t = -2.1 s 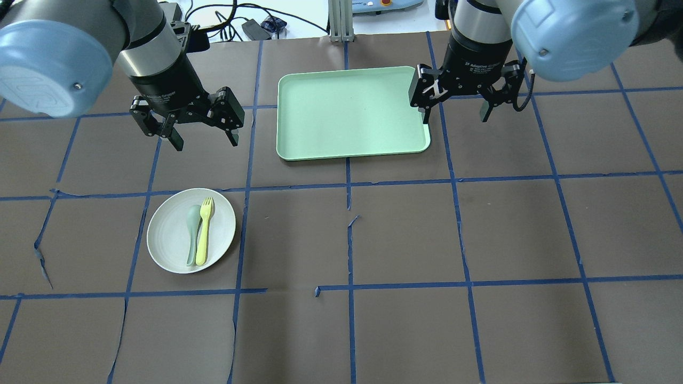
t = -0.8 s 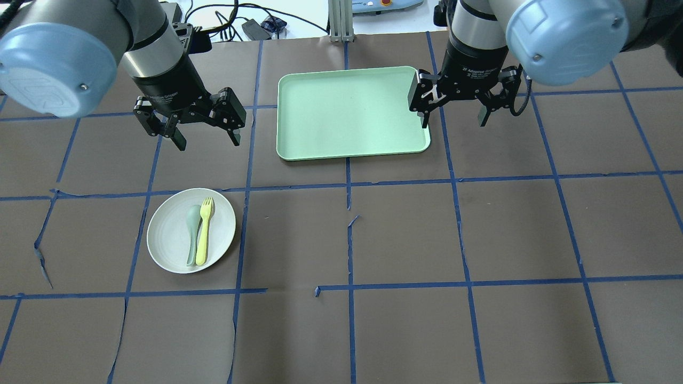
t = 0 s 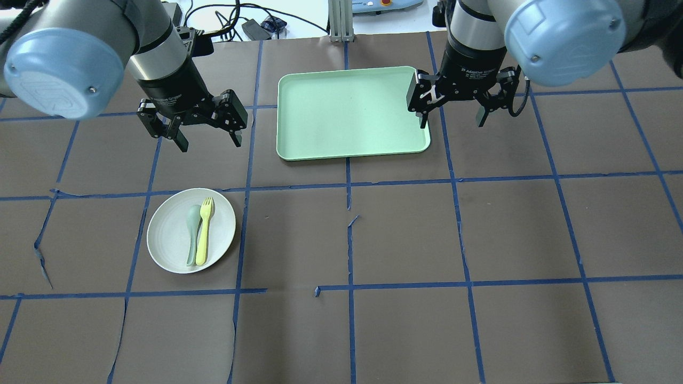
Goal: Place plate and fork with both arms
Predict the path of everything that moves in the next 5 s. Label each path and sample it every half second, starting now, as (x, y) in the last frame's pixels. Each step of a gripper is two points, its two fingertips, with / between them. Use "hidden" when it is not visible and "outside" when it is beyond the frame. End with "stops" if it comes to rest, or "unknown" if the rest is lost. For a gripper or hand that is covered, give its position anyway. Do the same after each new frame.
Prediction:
white round plate: (191, 230) (191, 230) (191, 230) (191, 230) (191, 230) (191, 230) (191, 230) (190, 230) (187, 220) (202, 169) (261, 111)
yellow fork: (204, 231) (204, 231) (204, 231) (204, 231) (204, 231) (204, 231) (204, 231) (203, 231) (200, 221) (214, 171) (272, 113)
pale green spoon: (193, 233) (193, 233) (193, 233) (193, 233) (193, 233) (193, 233) (193, 233) (192, 233) (188, 222) (203, 174) (260, 117)
robot's left gripper: (189, 149)/(238, 143) (188, 149)/(238, 144) (178, 148)/(226, 143) (127, 160)/(169, 155) (122, 200)/(155, 197) (135, 223)/(162, 222) (147, 232)/(162, 232) (154, 234)/(159, 234) (147, 221)/(149, 221) (154, 176)/(156, 175) (220, 121)/(221, 120)
robot's right gripper: (425, 124)/(477, 123) (427, 124)/(478, 123) (425, 128)/(477, 127) (426, 137)/(476, 135) stops

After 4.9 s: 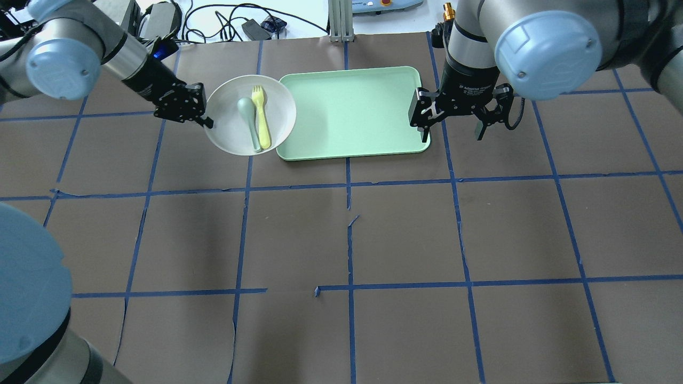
white round plate: (250, 115) (314, 92) (340, 98) (349, 107) stops
yellow fork: (261, 117) (323, 96) (348, 101) (357, 110) stops
pale green spoon: (250, 122) (311, 100) (337, 105) (346, 114) stops
robot's left gripper: (207, 129)/(209, 128) (278, 100)/(280, 99) (308, 107)/(310, 106) (315, 113)/(316, 112) (307, 106)/(321, 104) (252, 96)/(286, 94) (191, 103)/(231, 104) (179, 122)/(221, 124) (181, 133)/(222, 134) stops
robot's right gripper: (426, 138)/(476, 136) (425, 139)/(474, 137) (425, 139)/(474, 138) (425, 139)/(474, 137) (422, 130)/(470, 129) (409, 87)/(454, 88) (384, 80)/(416, 82) (366, 89)/(385, 90) (359, 102)/(377, 103) (356, 108)/(373, 109) (356, 112)/(373, 113)

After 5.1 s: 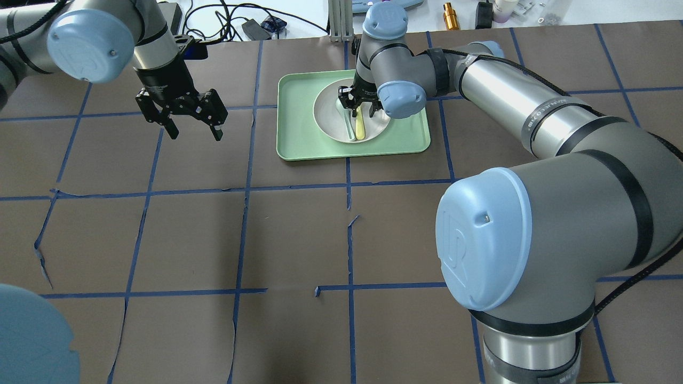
yellow fork: (360, 113) (362, 111) (365, 98) (393, 86) (407, 103) (411, 112) stops
robot's left gripper: (178, 137)/(218, 138) (176, 137)/(216, 138) (170, 136)/(210, 137) (167, 134)/(207, 136) (166, 134)/(207, 136) (166, 134)/(207, 136) (166, 132)/(207, 133) (161, 123)/(206, 120) (164, 122)/(212, 117) (161, 132)/(211, 131) (155, 135)/(207, 135)
robot's right gripper: (356, 113)/(372, 113) (362, 113)/(366, 113) (363, 98)/(367, 98) (393, 86)/(397, 87) (406, 104)/(410, 105) (400, 103)/(416, 103) (396, 92)/(433, 93) (419, 100)/(465, 99) (436, 114)/(488, 111) stops

